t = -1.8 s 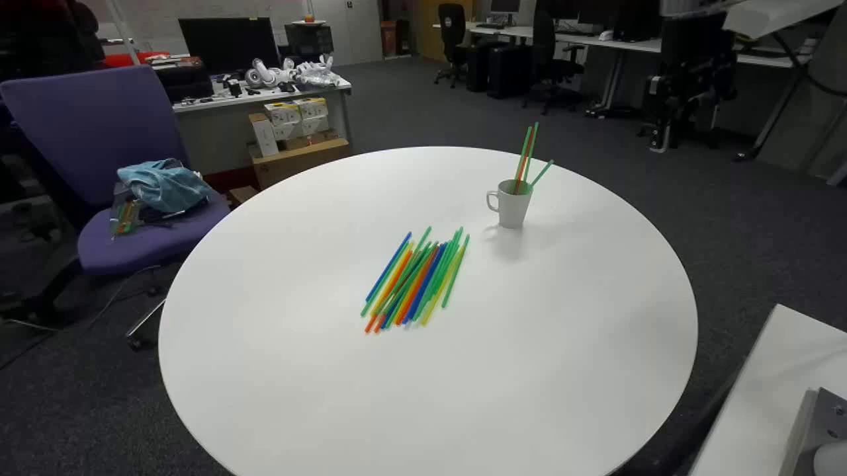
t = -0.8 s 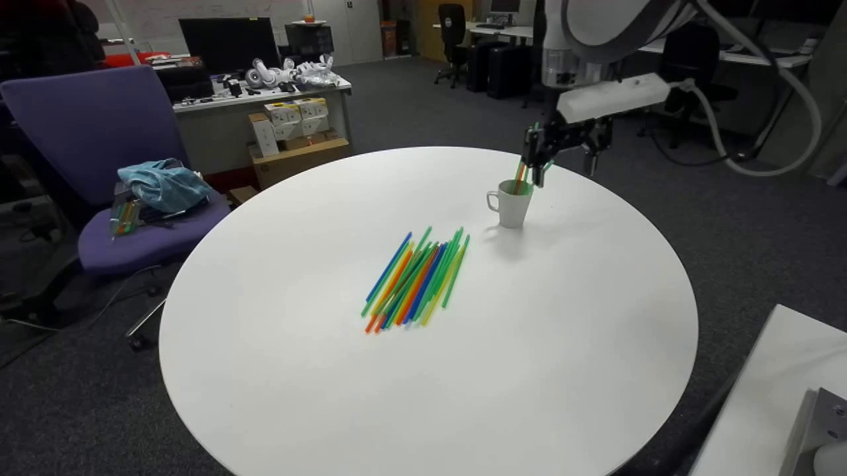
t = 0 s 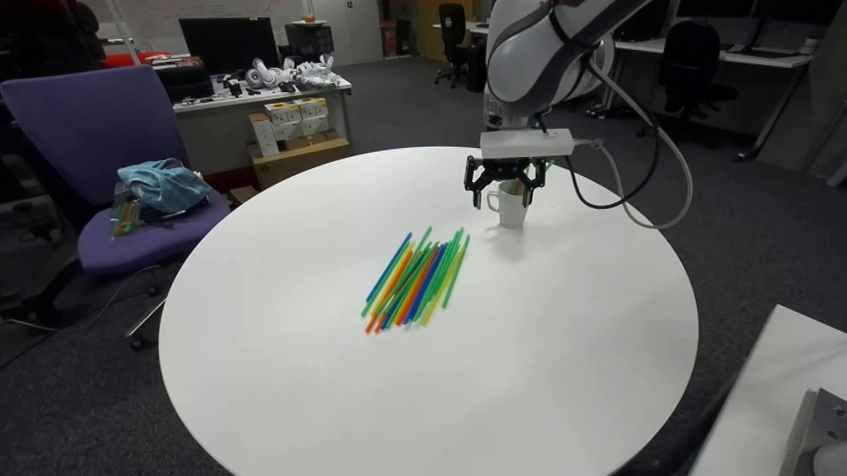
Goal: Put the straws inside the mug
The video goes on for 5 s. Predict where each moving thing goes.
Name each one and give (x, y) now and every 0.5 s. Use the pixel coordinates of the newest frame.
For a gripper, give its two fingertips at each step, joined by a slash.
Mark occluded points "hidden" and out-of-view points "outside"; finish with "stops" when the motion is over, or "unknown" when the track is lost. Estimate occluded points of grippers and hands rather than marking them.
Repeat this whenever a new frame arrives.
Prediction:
gripper: (523, 205)/(480, 207) (526, 205)/(483, 207) (517, 222)/(477, 216) (499, 233)/(462, 224) (493, 244)/(457, 237) (489, 252)/(454, 245) (487, 255)/(454, 249) (476, 257)/(462, 255) (468, 255)/(467, 255) (466, 251)/(465, 251) (463, 242)/(457, 241)

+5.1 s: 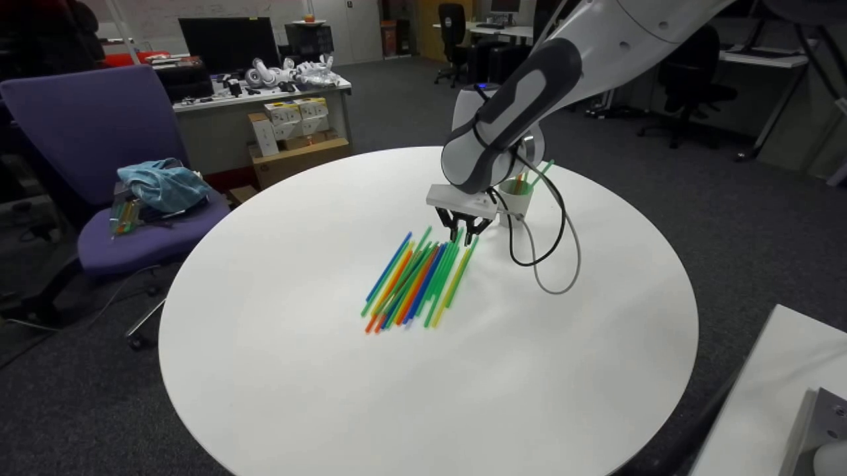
gripper: (466, 244)/(455, 241) (481, 246)/(451, 239) (488, 251)/(453, 243) (490, 257)/(458, 250) (481, 258)/(469, 255) (479, 257)/(471, 256) (480, 254)/(470, 252) (478, 251)/(473, 250) (493, 248)/(469, 243) (500, 247)/(474, 241) (491, 248)/(484, 247)

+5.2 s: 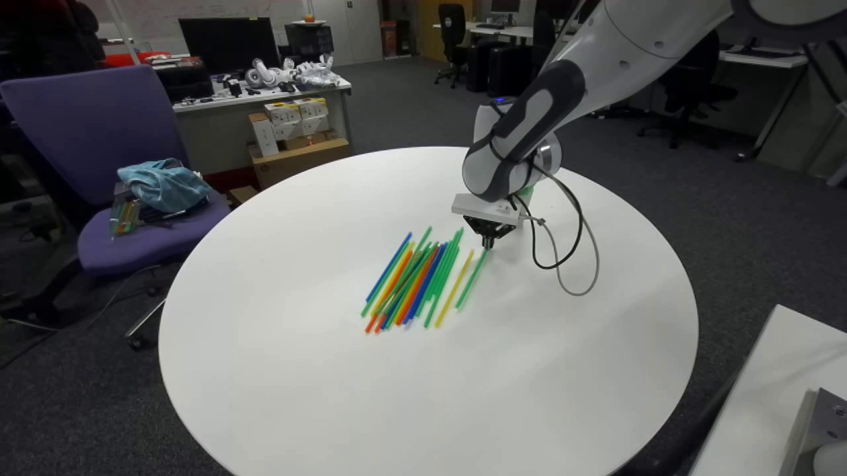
green straw: (474, 271) (473, 262) (475, 218) (495, 172) (513, 159) (527, 153) (533, 159) (539, 165) (545, 160) (545, 162) (539, 172)
gripper: (488, 247)/(487, 247) (488, 241)/(487, 241) (481, 184)/(481, 184) (502, 123)/(502, 123) (524, 77)/(524, 77) (533, 86)/(532, 86) (535, 112)/(535, 112) (537, 109)/(536, 109) (535, 95)/(534, 95) (539, 95)/(539, 95) (536, 110)/(535, 110)

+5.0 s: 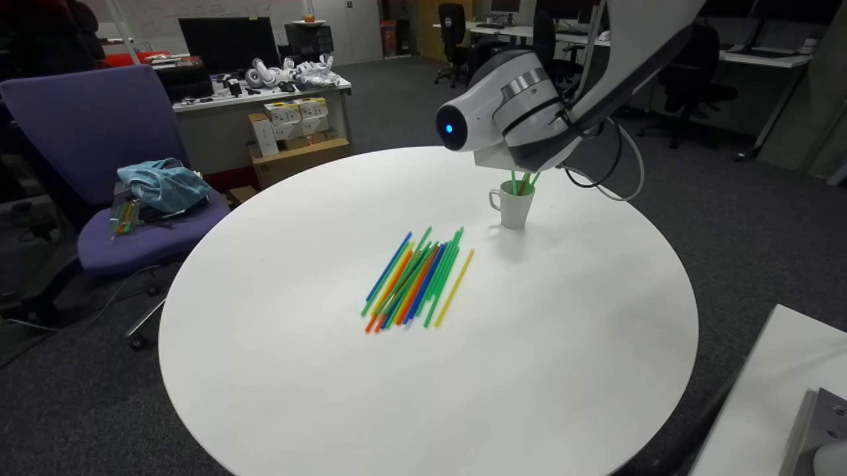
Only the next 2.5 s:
gripper: (536, 110)/(535, 110) (529, 116)/(529, 116) (533, 137)/(522, 135) (522, 149)/(491, 143) (501, 145)/(465, 132) (482, 173)/(448, 155)

